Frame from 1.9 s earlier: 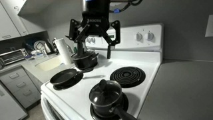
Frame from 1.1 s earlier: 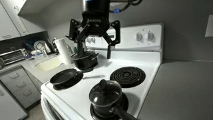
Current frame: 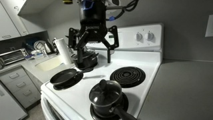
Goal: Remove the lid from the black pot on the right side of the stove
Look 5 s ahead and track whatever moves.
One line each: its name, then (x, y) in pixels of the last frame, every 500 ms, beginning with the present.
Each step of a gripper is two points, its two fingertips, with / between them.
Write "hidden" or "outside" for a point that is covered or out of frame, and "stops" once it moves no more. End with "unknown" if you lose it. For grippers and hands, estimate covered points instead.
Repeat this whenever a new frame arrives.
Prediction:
gripper: (109, 63)/(82, 63) (107, 68)/(80, 68) (108, 69)/(80, 69) (113, 67)/(87, 71) (111, 68)/(88, 73) (112, 74)/(91, 78) (113, 83)/(93, 87) (114, 84)/(95, 88) (110, 85)/(99, 88) (109, 85)/(101, 87) (105, 87)/(98, 89)

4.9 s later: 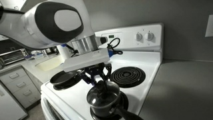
glass lid with black knob: (103, 94) (102, 91) (102, 85) (100, 79) (94, 76) (83, 75) (74, 78) (74, 85) (81, 88) (85, 88) (86, 88)
gripper: (106, 87)/(98, 89) (104, 84)/(97, 86) (105, 78)/(98, 81) (104, 71)/(97, 74) (97, 71)/(90, 73) (86, 69)/(81, 71) (77, 73)/(71, 73) (77, 80)/(73, 81) (85, 84)/(81, 83) (89, 85)/(85, 84) (89, 84)/(86, 83)

